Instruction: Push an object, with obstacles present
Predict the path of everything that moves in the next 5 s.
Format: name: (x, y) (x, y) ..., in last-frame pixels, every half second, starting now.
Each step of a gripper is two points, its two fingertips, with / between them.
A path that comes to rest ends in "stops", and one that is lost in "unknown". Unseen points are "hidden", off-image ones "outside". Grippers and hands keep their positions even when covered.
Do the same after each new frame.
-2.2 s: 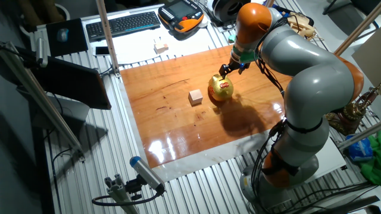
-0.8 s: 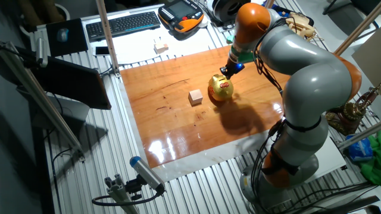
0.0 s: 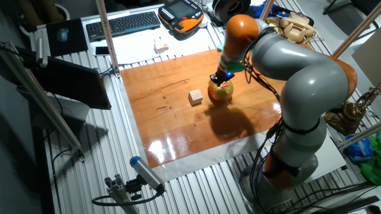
gripper: (216, 86)/(216, 86) (210, 91)/(210, 91) (206, 96)/(206, 96) (205, 97)/(205, 97) (204, 98)/(204, 98) (204, 98)/(204, 98) (204, 98)/(204, 98) (202, 98)/(202, 98) (199, 99)/(199, 99) stops

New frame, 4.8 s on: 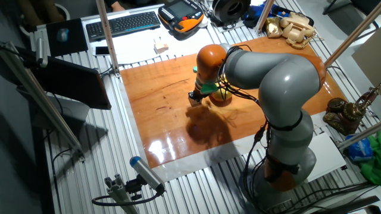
small wooden cube: (195, 97) (195, 97) (195, 97) (195, 97) (195, 96) (194, 95) (194, 93) (193, 92) (193, 91) stops
gripper: (197, 100)/(197, 100) (198, 102)/(198, 102) (198, 103)/(198, 103) (199, 103)/(199, 103) (198, 101)/(198, 101) (196, 98)/(196, 98) (196, 96)/(196, 96) (195, 94)/(195, 94) (194, 92)/(194, 92) (194, 96)/(194, 96) (195, 95)/(195, 95)

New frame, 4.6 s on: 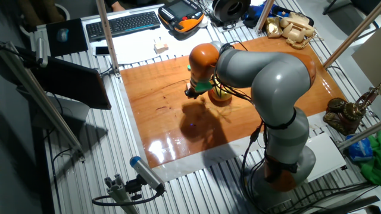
gripper: (194, 97)/(194, 97) (195, 94)/(195, 94) (194, 91)/(194, 91) (194, 91)/(194, 91) (194, 91)/(194, 91) (194, 90)/(194, 90) (194, 90)/(194, 90) (194, 90)/(194, 90) (194, 90)/(194, 90) (194, 90)/(194, 90) (193, 87)/(193, 87)

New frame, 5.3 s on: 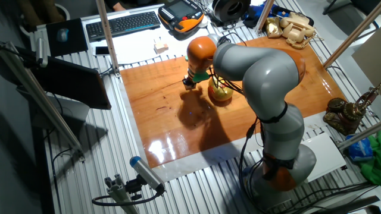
gripper: (192, 85)/(192, 85) (192, 83)/(192, 83) (192, 83)/(192, 83) (189, 79)/(189, 79) (187, 78)/(187, 78) (187, 78)/(187, 78) (187, 78)/(187, 78) (184, 78)/(184, 78) stops

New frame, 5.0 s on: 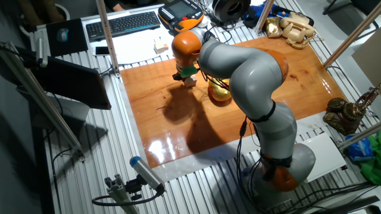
small wooden cube: (190, 80) (190, 80) (191, 80) (193, 79) (195, 79) (196, 78) (197, 77) (198, 77) (200, 76) (202, 75) (205, 73)
gripper: (183, 80)/(183, 80) (183, 79)/(183, 79) (184, 79)/(184, 79) (186, 78)/(186, 78) (188, 79)/(188, 79) (190, 78)/(190, 78) (191, 77)/(191, 77) (193, 76)/(193, 76) (193, 76)/(193, 76) (196, 74)/(196, 74) (198, 73)/(198, 73)

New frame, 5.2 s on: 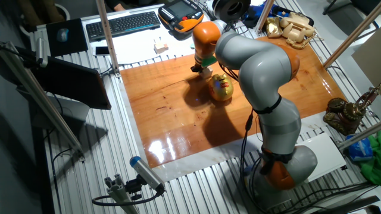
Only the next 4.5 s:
small wooden cube: (206, 73) (208, 71) (209, 71) (212, 71) (215, 70) (217, 70) (219, 70) stops
gripper: (199, 72)/(199, 72) (201, 70)/(201, 70) (203, 70)/(203, 70) (205, 69)/(205, 69) (208, 68)/(208, 68) (211, 67)/(211, 67) stops

